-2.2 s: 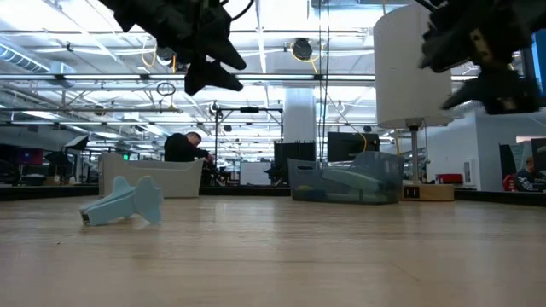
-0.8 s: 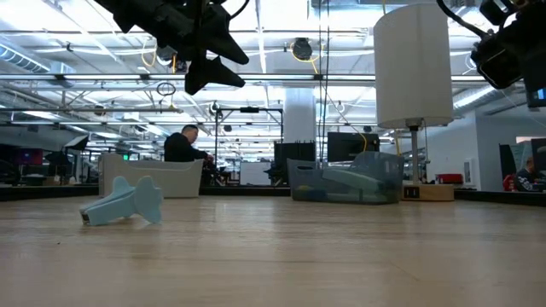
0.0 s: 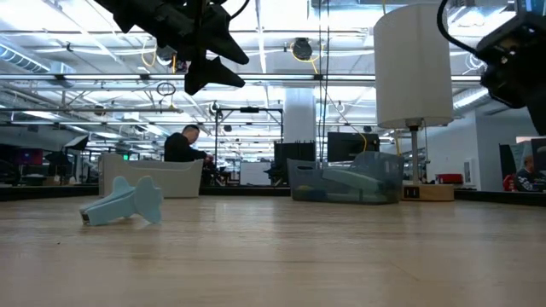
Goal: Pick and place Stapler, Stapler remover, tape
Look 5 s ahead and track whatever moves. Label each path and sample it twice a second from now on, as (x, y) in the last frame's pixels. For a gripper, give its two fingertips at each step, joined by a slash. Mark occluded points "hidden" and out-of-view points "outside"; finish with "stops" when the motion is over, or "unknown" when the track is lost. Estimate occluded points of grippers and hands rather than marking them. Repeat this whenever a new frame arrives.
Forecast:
pink staple remover: hidden hidden hidden hidden (522, 162) (450, 116) (361, 58) (307, 26) (306, 33) (306, 39) (305, 46)
robot's left gripper: (244, 82)/(249, 63) (244, 82)/(249, 64) (244, 82)/(248, 64) (244, 82)/(248, 64) (245, 80)/(248, 62) (259, 36)/(256, 11) (263, 11)/outside (289, 25)/outside (294, 31)/outside (302, 48)/(306, 18) (315, 53)/(318, 23)
robot's right gripper: (544, 137)/outside outside outside outside outside (378, 75)/(381, 81) (324, 31)/(324, 36) (307, 40)/(308, 45) (307, 44)/(308, 50) (306, 52)/(307, 57) (307, 59)/(308, 64)

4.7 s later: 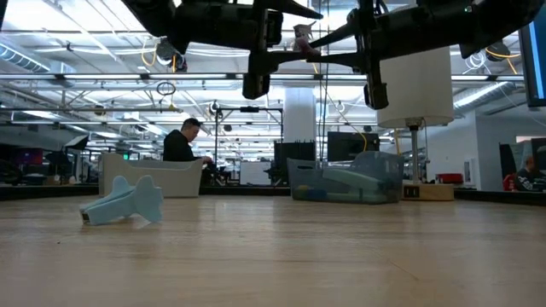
robot's left gripper: (318, 46)/(322, 14) (314, 49)/(316, 32) (313, 50)/(315, 36) (309, 52)/(311, 38) (308, 53)/(309, 39) (310, 54)/(311, 41) (311, 58)/(313, 46) (312, 59)/(314, 48) (308, 69)/(310, 59) outside outside
robot's right gripper: (307, 55)/(308, 60) (308, 60)/(309, 65) (307, 59)/(309, 66) (307, 53)/(309, 68) (308, 44)/(311, 64) (308, 39)/(311, 61) (311, 34)/(314, 61) (316, 28)/(320, 55) outside/(339, 27) outside/(346, 24) outside/(344, 29)

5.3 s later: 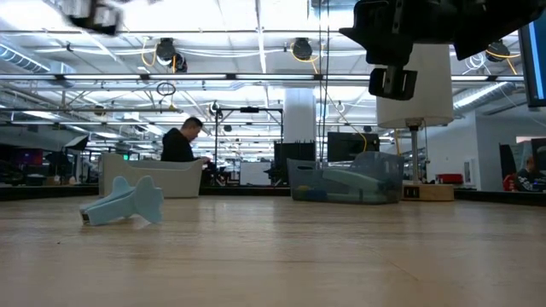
light blue staple remover: (125, 203) (125, 203) (125, 203) (125, 203) (125, 203) (125, 203) (125, 203) (125, 203) (125, 203) (129, 197) (137, 187)
robot's left gripper: outside outside outside outside outside outside (50, 68)/(79, 35) (90, 157)/(123, 136) (88, 202)/(122, 184) (120, 203)/(137, 194) (133, 190)/(135, 189)
robot's right gripper: outside/(344, 29) outside/(343, 29) (342, 1)/(339, 35) (338, 6)/(336, 38) (338, 6)/(336, 38) (338, 5)/(337, 38) (338, 7)/(336, 39) (337, 8)/(335, 40) (338, 11)/(336, 42) (342, 13)/(340, 44) (344, 12)/(342, 43)

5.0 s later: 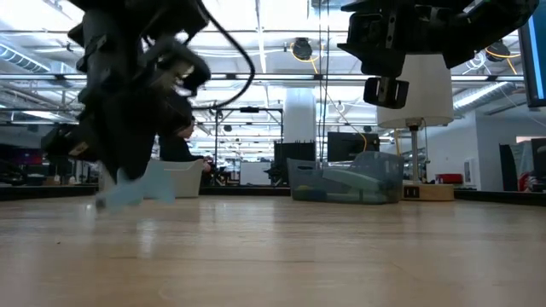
robot's left gripper: (133, 190)/(135, 189) (35, 64)/(35, 64) outside outside outside outside outside (115, 13)/outside (124, 9)/outside (112, 22)/(112, 4) (131, 48)/(130, 26)
robot's right gripper: (344, 12)/(342, 43) (344, 13)/(342, 45) (344, 13)/(342, 45) (344, 14)/(342, 45) (344, 14)/(342, 45) (344, 14)/(342, 45) (344, 13)/(342, 45) outside/(329, 23) (367, 1)/(360, 24) (411, 18)/(405, 38) (424, 45)/(419, 63)

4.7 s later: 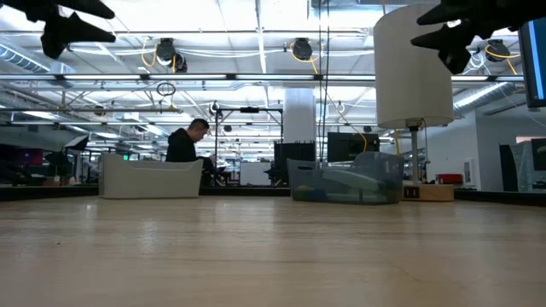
robot's left gripper: (117, 36)/(118, 17) (137, 63)/(138, 44) (127, 69)/(127, 52) (127, 92)/(129, 77) (126, 101)/(127, 87) (126, 111)/(128, 98) stops
robot's right gripper: (417, 25)/(413, 44) (429, 45)/(423, 63) (435, 54)/(431, 70) (420, 74)/(414, 91) (420, 81)/(416, 97) (419, 86)/(415, 100) stops

